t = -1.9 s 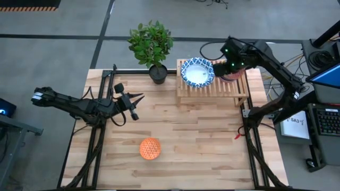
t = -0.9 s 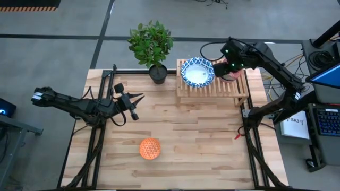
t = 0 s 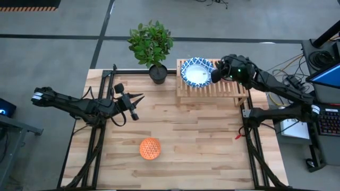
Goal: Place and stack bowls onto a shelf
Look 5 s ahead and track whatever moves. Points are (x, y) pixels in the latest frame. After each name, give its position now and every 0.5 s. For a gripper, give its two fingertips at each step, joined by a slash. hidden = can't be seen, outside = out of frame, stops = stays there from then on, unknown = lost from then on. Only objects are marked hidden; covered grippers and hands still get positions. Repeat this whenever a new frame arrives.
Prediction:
robot's left gripper: (143, 94)/(144, 95) (143, 94)/(144, 95) (143, 94)/(144, 95) (143, 94)/(144, 96) (143, 94)/(144, 96) (143, 94)/(144, 96) (143, 94)/(144, 96) (143, 94)/(144, 96) (145, 99)/(146, 100) (151, 126)/(151, 127) (149, 131)/(149, 135)
robot's right gripper: (215, 62)/(218, 61) (215, 64)/(217, 63) (218, 58)/(221, 57) (215, 61)/(217, 60) (216, 62)/(218, 61) (228, 62)/(230, 61) (231, 69)/(232, 69) (235, 64)/(237, 63) (221, 79)/(221, 78) (212, 102)/(212, 100) (212, 111)/(211, 109)

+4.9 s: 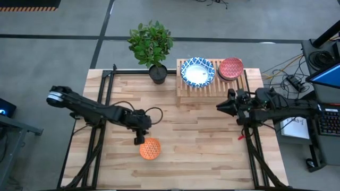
orange patterned bowl: (150, 149) (150, 149) (150, 148) (152, 143) (164, 125) (169, 114) (170, 112) (171, 112) (177, 111) (210, 75) (228, 65)
robot's left gripper: (148, 130)/(148, 133) (148, 135)/(148, 142) (149, 140)/(149, 141) (153, 135)/(153, 135) (163, 113)/(163, 113) (163, 105)/(163, 105) (163, 103)/(163, 103) (165, 104)/(165, 105) (161, 99)/(165, 106) (154, 92)/(159, 101) (156, 94)/(161, 102)
robot's right gripper: (212, 110)/(211, 108) (210, 115)/(210, 113) (206, 123)/(205, 121) (201, 121)/(201, 119) (186, 124)/(186, 121) (177, 115)/(181, 109) (174, 107)/(178, 102) (177, 102)/(177, 102) (180, 100)/(180, 100) (212, 70)/(212, 70) (237, 60)/(237, 60)

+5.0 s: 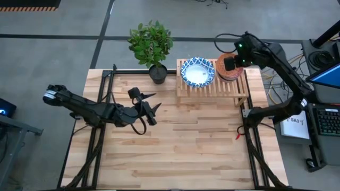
robot's left gripper: (156, 94)/(161, 102) (156, 94)/(160, 102) (155, 94)/(160, 102) (151, 93)/(157, 101) (151, 93)/(156, 101) (151, 94)/(156, 101) (150, 93)/(155, 100) (150, 93)/(155, 99) (150, 93)/(155, 99) (150, 93)/(154, 100) (141, 99)/(143, 103)
robot's right gripper: (237, 60)/(237, 60) (236, 60)/(237, 60) (237, 60)/(243, 58) (243, 60)/(247, 59) (237, 67)/(237, 67) (240, 64)/(240, 64) (226, 73)/(226, 73) (222, 73)/(222, 73) (225, 75)/(225, 75) (227, 75)/(227, 75) (233, 88)/(233, 88)

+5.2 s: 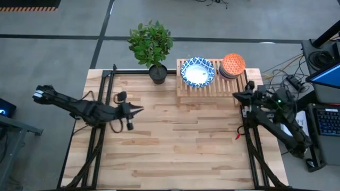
robot's left gripper: (143, 106)/(144, 107) (134, 106)/(134, 106) (127, 105)/(127, 105) (134, 119)/(134, 119) (134, 115)/(134, 115) stops
robot's right gripper: (231, 92)/(231, 92) (223, 96)/(223, 96) (219, 100)/(219, 100) (217, 103)/(217, 103) (216, 103)/(216, 103) (216, 103)/(216, 103) (217, 113)/(217, 113) (215, 108)/(215, 108) stops

